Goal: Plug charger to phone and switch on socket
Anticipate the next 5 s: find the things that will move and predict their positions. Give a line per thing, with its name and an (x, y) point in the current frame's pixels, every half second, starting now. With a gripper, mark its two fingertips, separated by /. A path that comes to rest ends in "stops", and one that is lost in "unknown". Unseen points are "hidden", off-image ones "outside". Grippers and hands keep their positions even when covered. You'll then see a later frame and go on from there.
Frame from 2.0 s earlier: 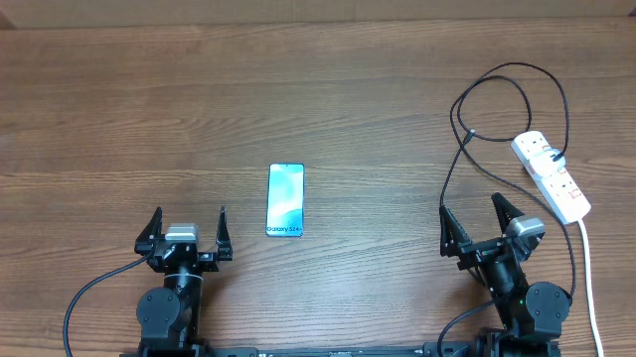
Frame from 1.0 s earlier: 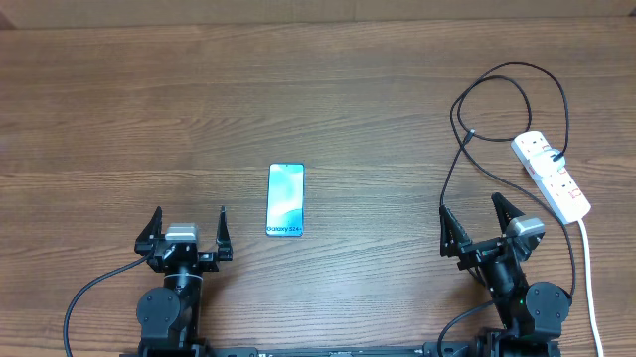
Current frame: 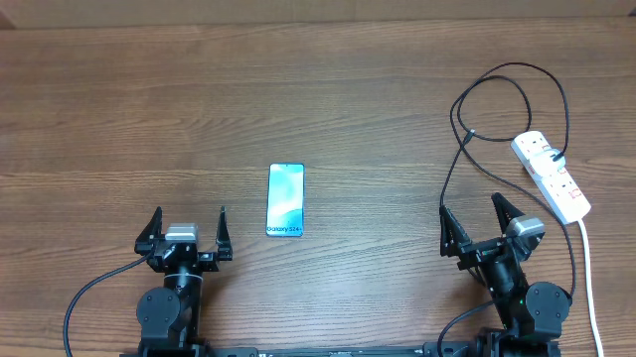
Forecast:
robot's left gripper: (162, 209)/(218, 209) (162, 209)/(218, 209) (162, 209)/(218, 209) (171, 214)/(224, 212) (157, 209)/(215, 209) (179, 155)/(236, 160) (253, 127)/(307, 142) (281, 153)/(328, 165) (263, 189)/(309, 193) (264, 201)/(309, 204) (266, 204)/(310, 206)

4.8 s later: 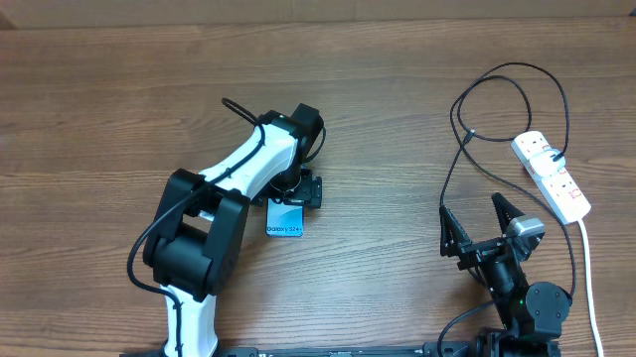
blue-screen Galaxy phone: (285, 199) (285, 199) (285, 199) (284, 200) (284, 201) (287, 198) (297, 192) (313, 190) (318, 178) (314, 169) (310, 162)
robot's left gripper: (263, 205)/(307, 207) (266, 204)/(310, 205) (262, 204)/(304, 203) (269, 202)/(297, 202) (268, 204)/(296, 205) (275, 195)/(304, 194) (281, 199)/(310, 197) (303, 195)/(329, 183) (310, 185)/(330, 165) (302, 172)/(319, 149) (302, 172)/(319, 148)

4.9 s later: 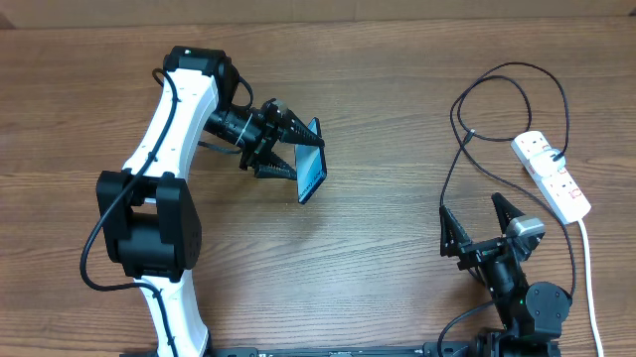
blue-screen Galaxy phone: (311, 162) (306, 163) (301, 164) (296, 165) (292, 160) (284, 146) (273, 119) (267, 114) (262, 115) (294, 122) (318, 128)
robot's left gripper: (302, 172)/(319, 148) (299, 166)/(317, 146) (286, 169)/(308, 152) (285, 175)/(307, 157) (282, 173)/(305, 156) (273, 160)/(298, 148) (254, 131)/(281, 114) (247, 126)/(272, 105) (250, 132)/(273, 108) (284, 144)/(304, 118) (307, 146)/(326, 119)
robot's right gripper: (444, 207)/(493, 195) (422, 226)/(465, 198) (427, 220)/(468, 194) (445, 194)/(491, 180) (439, 207)/(486, 182) (383, 167)/(421, 152) (368, 175)/(404, 175) (431, 214)/(485, 203) (388, 187)/(424, 170) (332, 175)/(354, 157) (324, 159)/(353, 144)

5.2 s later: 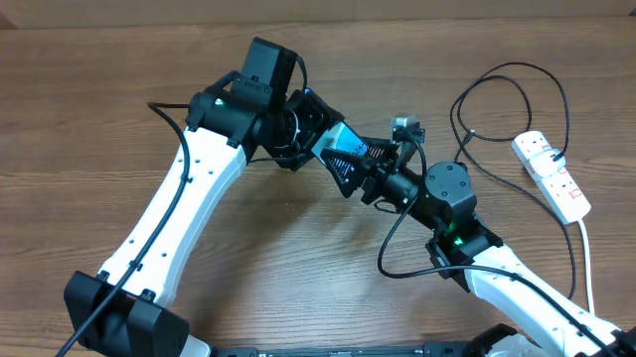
blue-screen Galaxy phone: (328, 131) (333, 133) (337, 134) (337, 134) (337, 135) (337, 138) (337, 144) (335, 162) (329, 167) (327, 169) (328, 164)
robot's left gripper: (315, 149)/(335, 123) (320, 147)/(340, 121) (326, 151)/(347, 125) (326, 150)/(347, 124) (326, 151)/(347, 125) (326, 151)/(347, 125) (322, 159)/(355, 117) (251, 154)/(280, 111) (189, 184)/(219, 142) (257, 158)/(286, 122) (300, 160)/(326, 128)
robot's right gripper: (326, 153)/(353, 139) (328, 148)/(349, 141) (330, 142)/(344, 137) (332, 142)/(340, 140) (335, 142)/(339, 141) (335, 142)/(338, 142) (332, 145)/(334, 145) (347, 167)/(347, 167) (330, 176)/(330, 176) (337, 174)/(337, 174) (335, 166)/(334, 166)

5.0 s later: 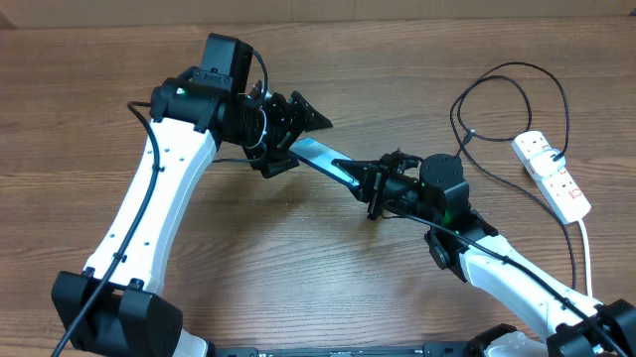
blue-screen Galaxy phone: (328, 164) (331, 156) (331, 153) (334, 146) (342, 133) (351, 116) (354, 111) (344, 119) (293, 166) (288, 175) (296, 172)
robot's left gripper: (300, 160)/(326, 128) (316, 155)/(333, 133) (322, 154)/(331, 139) (327, 147)/(330, 141) (333, 136)/(336, 132) (351, 111)/(352, 108) (354, 105)/(354, 104) (338, 110)/(338, 110) (272, 162)/(273, 162) (288, 172)/(288, 172) (297, 168)/(297, 167)
robot's right gripper: (335, 166)/(334, 166) (334, 158)/(334, 158) (331, 155)/(331, 155) (334, 150)/(334, 150) (340, 143)/(340, 143) (352, 122)/(352, 122) (350, 119)/(345, 127) (333, 135)/(325, 169) (327, 180)/(355, 190) (419, 147)/(462, 166) (445, 149)/(476, 167)

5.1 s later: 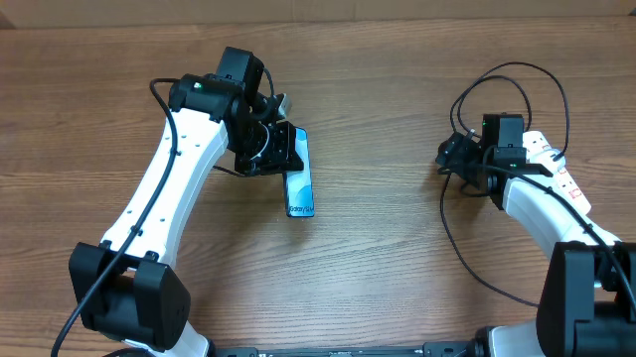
black charger cable: (505, 162) (502, 164) (499, 165) (496, 168) stops
robot's right gripper: (443, 149)/(473, 166) (446, 151)/(466, 163) (445, 157)/(446, 157) (427, 194)/(428, 194) (399, 174)/(442, 181) (402, 186)/(432, 191) (410, 188)/(418, 189) (406, 180)/(422, 183) (408, 183)/(408, 183) (412, 182)/(412, 182) (414, 191)/(427, 192)

